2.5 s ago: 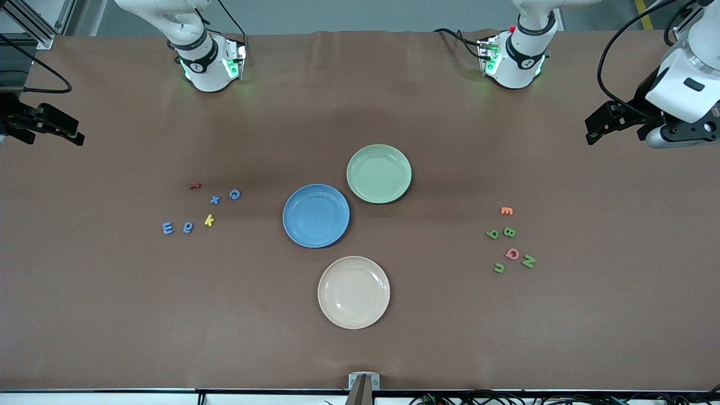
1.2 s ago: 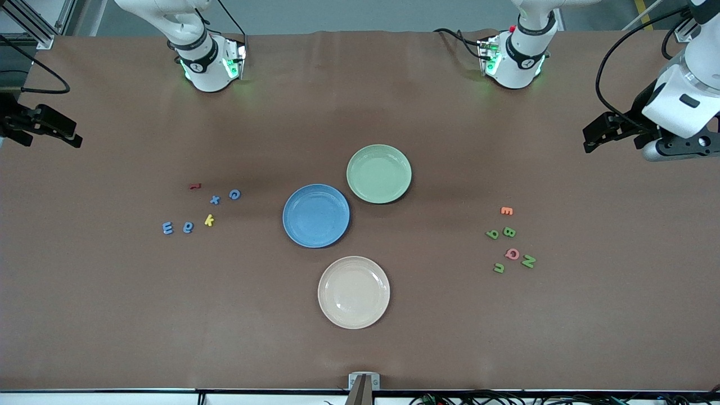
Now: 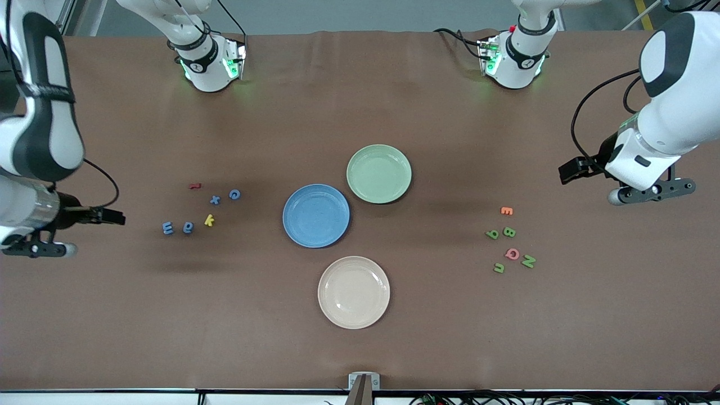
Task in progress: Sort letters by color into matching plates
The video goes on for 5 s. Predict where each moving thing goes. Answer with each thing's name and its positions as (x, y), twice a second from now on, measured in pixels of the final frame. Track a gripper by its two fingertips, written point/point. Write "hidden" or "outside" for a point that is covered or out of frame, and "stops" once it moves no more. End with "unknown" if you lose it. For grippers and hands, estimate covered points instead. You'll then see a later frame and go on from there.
robot's left gripper: (564, 181)/(604, 175) (552, 195)/(589, 189) (542, 210)/(575, 200) (539, 226)/(567, 213) (535, 243)/(559, 226) (531, 256)/(550, 238) (534, 265)/(548, 248) (530, 269)/(541, 252) (530, 270)/(539, 256) (529, 270)/(537, 257) (525, 268)/(533, 257)
robot's right gripper: (88, 220)/(123, 221) (141, 229)/(171, 228) (144, 227)/(172, 225) (151, 228)/(174, 225) (156, 228)/(176, 225) (159, 228)/(179, 225) (159, 229)/(179, 224) (160, 229)/(176, 225) (161, 229)/(174, 226) stops

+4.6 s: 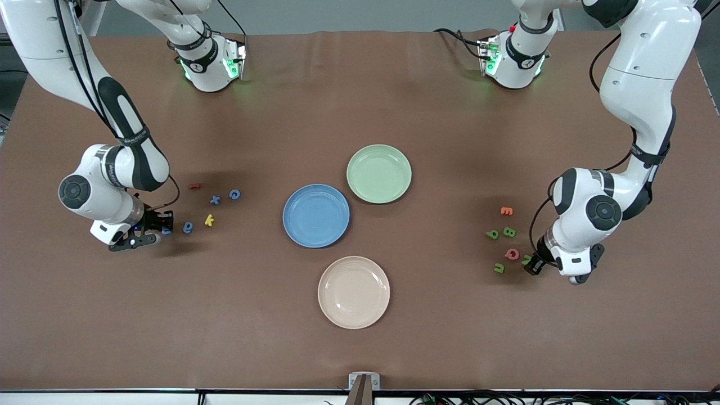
blue letter E: (168, 227) (168, 227) (168, 226) (185, 222) (206, 218) (246, 210) (281, 203) (295, 205) (299, 208) stops
green letter N: (528, 261) (528, 261) (530, 261) hidden hidden hidden hidden hidden hidden hidden (384, 172)
robot's left gripper: (528, 269)/(536, 257) (526, 268)/(533, 257) (529, 268)/(535, 260) (533, 266)/(539, 258) (499, 255)/(505, 246) (451, 238)/(458, 229) (416, 218)/(422, 209) (394, 193)/(400, 184) (384, 176)/(390, 168) (380, 176)/(389, 162) (400, 214)/(414, 190)
robot's right gripper: (162, 229)/(170, 227) (162, 229)/(170, 227) (163, 226)/(171, 225) (174, 221)/(182, 220) (184, 216)/(193, 217) (245, 205)/(253, 207) (280, 197)/(287, 200) (295, 198)/(303, 200) (298, 203)/(306, 206) (298, 204)/(306, 207) (289, 202)/(312, 210)

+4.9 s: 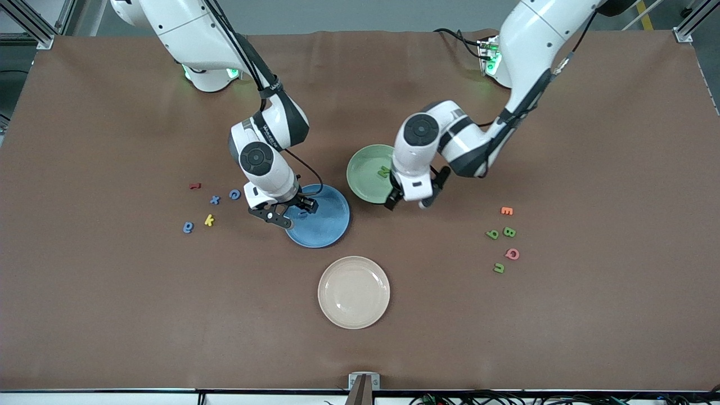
robot's left gripper: (392, 205)/(407, 181) (441, 244)/(456, 219) (488, 261)/(497, 233) (497, 272)/(504, 247) (492, 274)/(498, 253) (495, 279)/(500, 260) (498, 275)/(501, 264) (501, 284)/(505, 277) (474, 282)/(479, 275) (472, 283)/(478, 276) (465, 279)/(471, 274)
robot's right gripper: (290, 202)/(311, 210) (277, 209)/(303, 220) (225, 216)/(253, 225) (180, 223)/(209, 230) (156, 233)/(185, 237) (168, 230)/(196, 232) (172, 226)/(199, 229) (177, 227)/(197, 229) stops

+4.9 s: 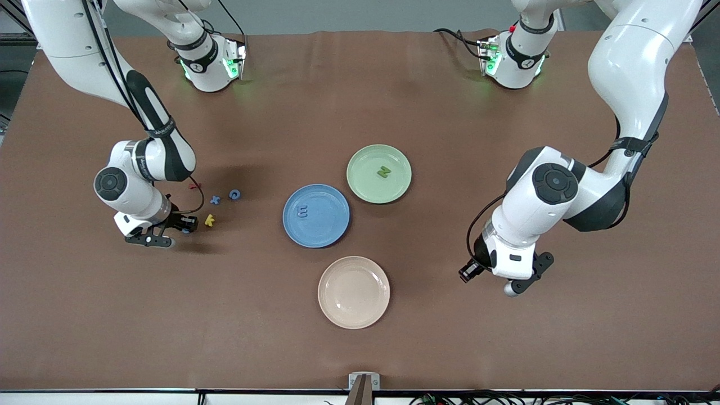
blue letter g: (188, 227) (188, 227) (188, 227) (211, 226) hidden hidden hidden hidden hidden hidden (330, 231)
robot's left gripper: (465, 280)/(472, 274) (465, 279)/(471, 273) (465, 279)/(472, 273) (465, 279)/(472, 273) (465, 279)/(472, 273) (452, 267)/(460, 261) (412, 222)/(419, 217) (385, 180)/(392, 175) (378, 171)/(385, 165) (378, 183)/(399, 165) (431, 211)/(452, 192)
robot's right gripper: (181, 228)/(192, 229) (183, 229)/(191, 229) (184, 226)/(193, 227) (212, 224)/(221, 226) (256, 221)/(264, 224) (298, 222)/(304, 227) (322, 225)/(328, 232) (324, 225)/(330, 231) (323, 225)/(330, 232) (318, 219)/(333, 237) (310, 223)/(330, 243)

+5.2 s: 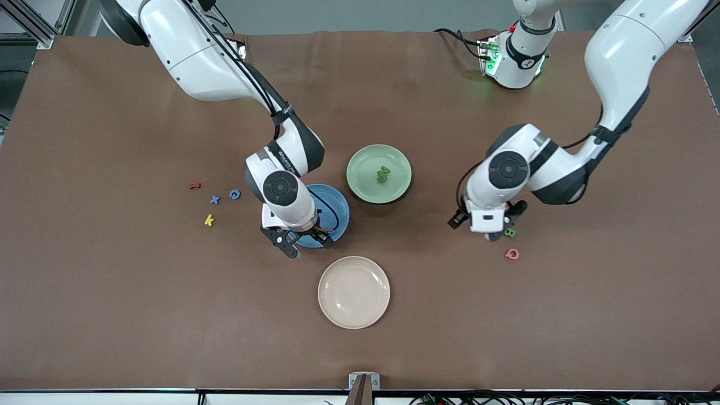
green lowercase b: hidden (493, 234) hidden hidden hidden hidden hidden hidden (382, 181) (382, 185) (381, 190)
robot's left gripper: (454, 221)/(472, 202) (483, 232)/(495, 215) (489, 236)/(499, 221) (490, 240)/(499, 225) (488, 239)/(496, 228) (487, 238)/(491, 231) (439, 221)/(445, 215) (402, 197)/(408, 192) (380, 178)/(386, 173) (379, 189)/(398, 173) (424, 218)/(446, 201)
robot's right gripper: (305, 223)/(326, 242) (263, 228)/(288, 244) (213, 219)/(240, 229) (196, 210)/(222, 216) (200, 202)/(223, 208) (205, 201)/(222, 205) (205, 199)/(222, 203) (206, 198)/(223, 202) (210, 199)/(222, 202) (213, 200)/(220, 201) (215, 198)/(222, 200)

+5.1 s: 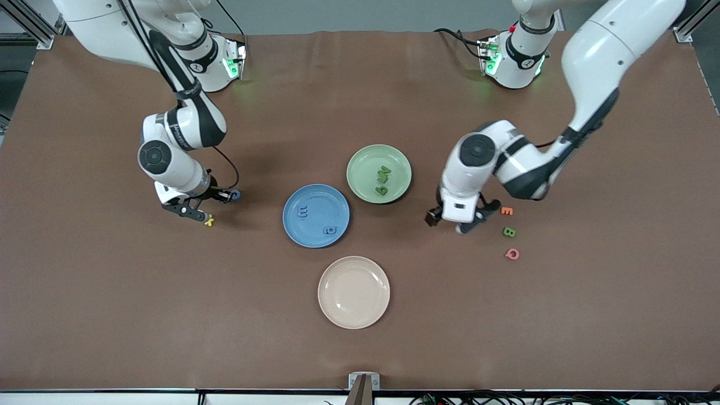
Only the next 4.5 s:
green capital B: (509, 232) (509, 232) (509, 232) (509, 232) hidden hidden hidden hidden hidden (377, 185)
robot's left gripper: (432, 222)/(454, 205) (491, 240)/(508, 224) (511, 239)/(525, 224) (508, 238)/(521, 223) (506, 237)/(517, 223) (506, 234)/(512, 227) (481, 230)/(487, 224) (418, 206)/(425, 200) (381, 182)/(389, 178) (369, 176)/(383, 168)
robot's right gripper: (218, 198)/(225, 200) (254, 197)/(261, 200) (302, 197)/(308, 202) (330, 205)/(336, 210) (333, 204)/(339, 210) (325, 199)/(345, 215) (312, 204)/(335, 220) (273, 207)/(298, 223) (226, 196)/(254, 208) (210, 194)/(238, 203)

